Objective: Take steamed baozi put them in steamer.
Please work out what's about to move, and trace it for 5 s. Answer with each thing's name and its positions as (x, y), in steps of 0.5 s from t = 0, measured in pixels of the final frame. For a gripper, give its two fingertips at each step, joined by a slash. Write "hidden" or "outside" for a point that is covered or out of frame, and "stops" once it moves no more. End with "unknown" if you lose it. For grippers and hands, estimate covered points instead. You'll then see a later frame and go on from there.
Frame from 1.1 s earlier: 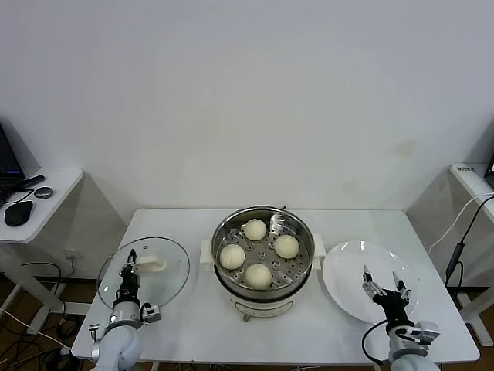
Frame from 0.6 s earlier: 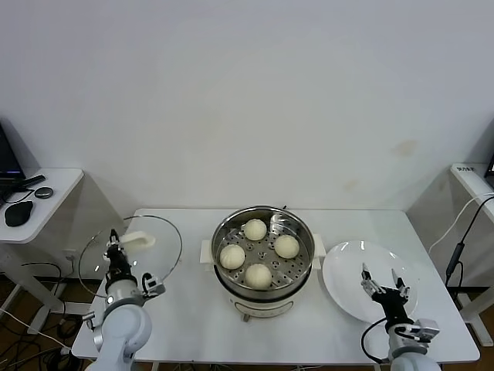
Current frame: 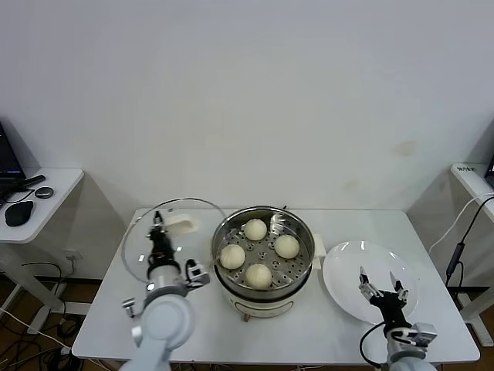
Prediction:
glass lid with white handle: (175, 242) (241, 235) (266, 236) (264, 241) (262, 244) stops
robot's left gripper: (156, 211)/(157, 214) (225, 203)/(226, 206) (257, 206)/(257, 208) (254, 210)/(254, 213) (253, 215)/(253, 218) (254, 218)/(255, 221) (255, 214)/(256, 225) (246, 218)/(256, 244) (175, 218)/(205, 239) (147, 273)/(182, 282) (143, 298)/(178, 304)
robot's right gripper: (394, 272)/(366, 266) (395, 275)/(366, 269) (394, 276)/(365, 270) (392, 277)/(364, 270) (390, 278)/(362, 271) (387, 278)/(359, 272) (383, 277)/(356, 271) (383, 279)/(355, 273) (373, 280)/(343, 279) (369, 289)/(339, 288) (373, 294)/(341, 295)

